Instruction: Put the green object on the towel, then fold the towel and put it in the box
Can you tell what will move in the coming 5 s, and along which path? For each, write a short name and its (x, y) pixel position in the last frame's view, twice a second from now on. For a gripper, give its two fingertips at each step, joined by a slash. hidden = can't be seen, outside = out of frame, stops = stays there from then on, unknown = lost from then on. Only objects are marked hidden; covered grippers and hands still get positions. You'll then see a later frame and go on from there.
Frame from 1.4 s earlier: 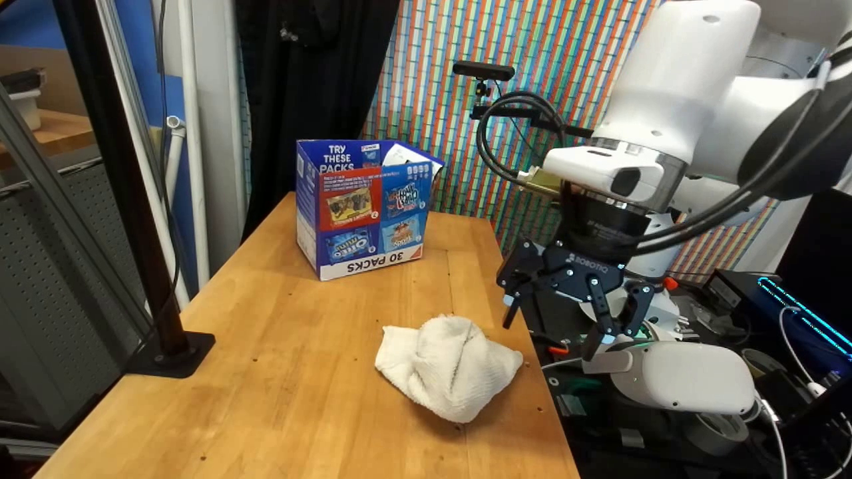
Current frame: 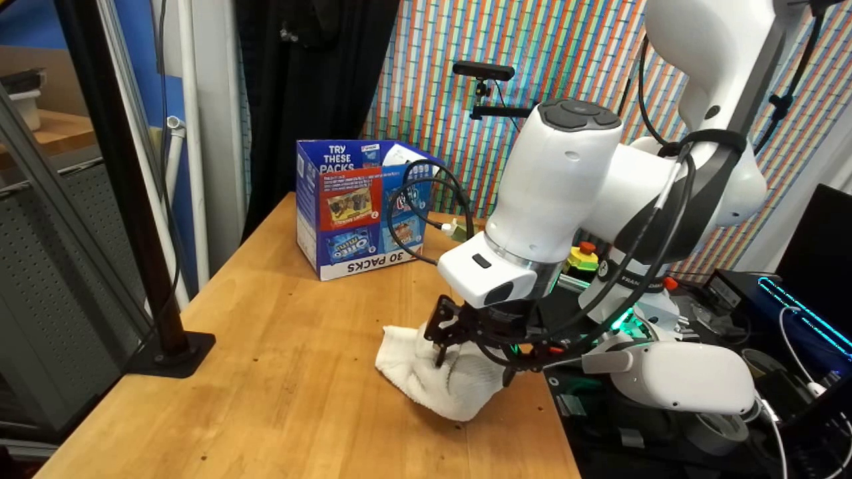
white towel: (449, 367) (449, 367) (447, 368) (450, 347) (455, 318) (461, 289) (467, 238) (474, 181) (469, 105) (418, 50) (366, 81)
gripper: (441, 362)/(501, 380) (443, 367)/(502, 384) (444, 375)/(498, 390) (441, 372)/(487, 387) (431, 341)/(473, 359) (436, 262)/(472, 280) (453, 192)/(486, 207) (463, 131)/(496, 141) (462, 52)/(493, 56) outside outside/(373, 17)

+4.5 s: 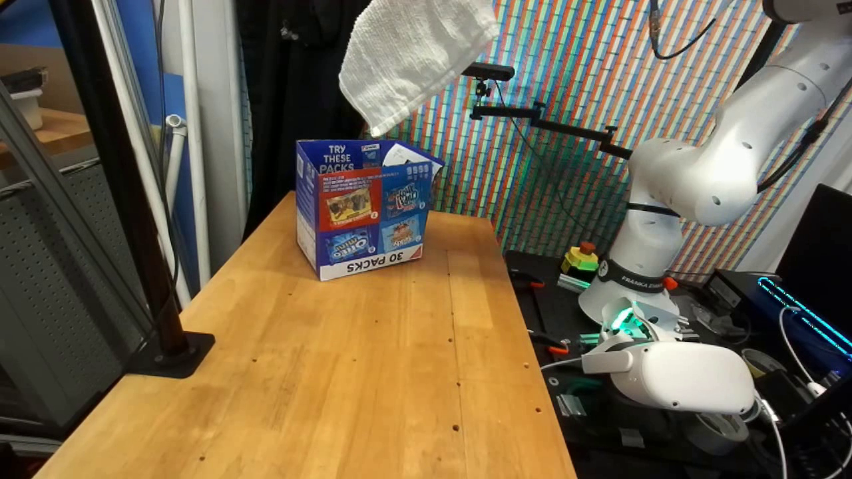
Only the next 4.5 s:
white towel: (414, 47) (362, 84) (340, 120) (359, 156) (384, 184) (384, 183) (381, 187) (386, 205) (390, 221) (390, 224)
blue snack box: (363, 209) (363, 209) (363, 209) (366, 207) (383, 200) (392, 201) (393, 208) (396, 216) stops
gripper: outside (361, 5)/(369, 23) (346, 80)/(355, 101) (375, 136)/(384, 154) (400, 165)/(408, 182) (394, 162)/(402, 180) (386, 165)/(397, 186) (386, 199)/(398, 222) (384, 198)/(398, 223) (393, 158)/(403, 184)

